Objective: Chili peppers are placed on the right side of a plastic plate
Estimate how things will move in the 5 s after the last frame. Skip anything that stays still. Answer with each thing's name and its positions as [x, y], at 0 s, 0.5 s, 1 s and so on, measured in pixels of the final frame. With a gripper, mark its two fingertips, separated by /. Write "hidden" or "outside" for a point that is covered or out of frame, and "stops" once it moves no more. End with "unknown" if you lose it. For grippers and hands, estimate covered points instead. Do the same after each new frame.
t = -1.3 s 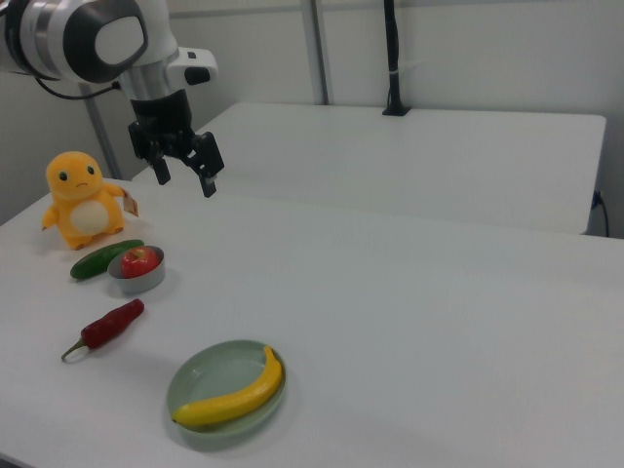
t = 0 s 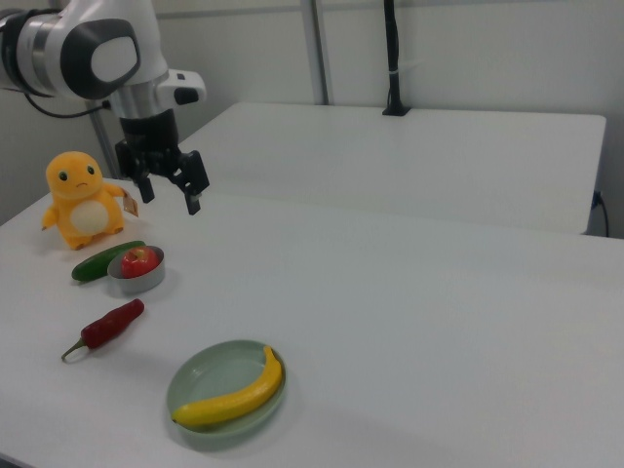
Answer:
red chili pepper: [108, 327] [108, 327] [108, 327] [108, 327] [108, 327] [108, 327] [107, 328] [115, 307] [128, 272] [145, 241] [230, 293]
gripper: [196, 212]/[154, 202] [164, 235]/[121, 226] [150, 248]/[106, 240] [125, 272]/[83, 264] [126, 292]/[90, 281] [125, 313]/[92, 302] [126, 330]/[100, 324] [121, 324]/[107, 321] [122, 275]/[107, 272] [159, 241]/[140, 238] [249, 267]/[225, 263]

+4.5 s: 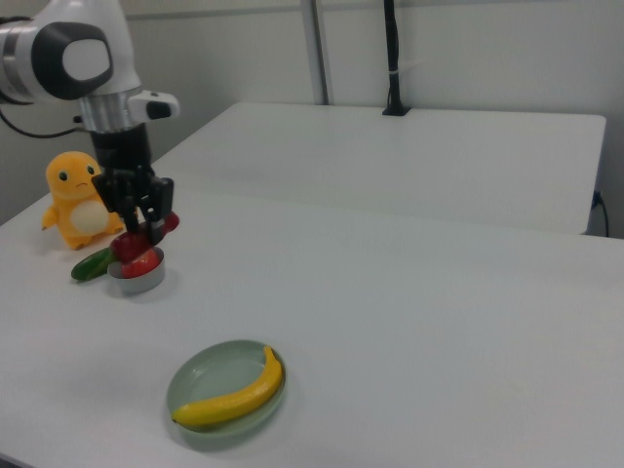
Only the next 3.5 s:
red chili pepper: [141, 239] [227, 291] [295, 339] [304, 374] [314, 410] [320, 432] stops
gripper: [156, 242]/[137, 239] [244, 264]/[221, 260] [330, 354]/[305, 350] [339, 429]/[314, 423] [352, 428]/[302, 416] [336, 340]/[286, 322] [249, 231]/[212, 206] [178, 203]/[143, 185]

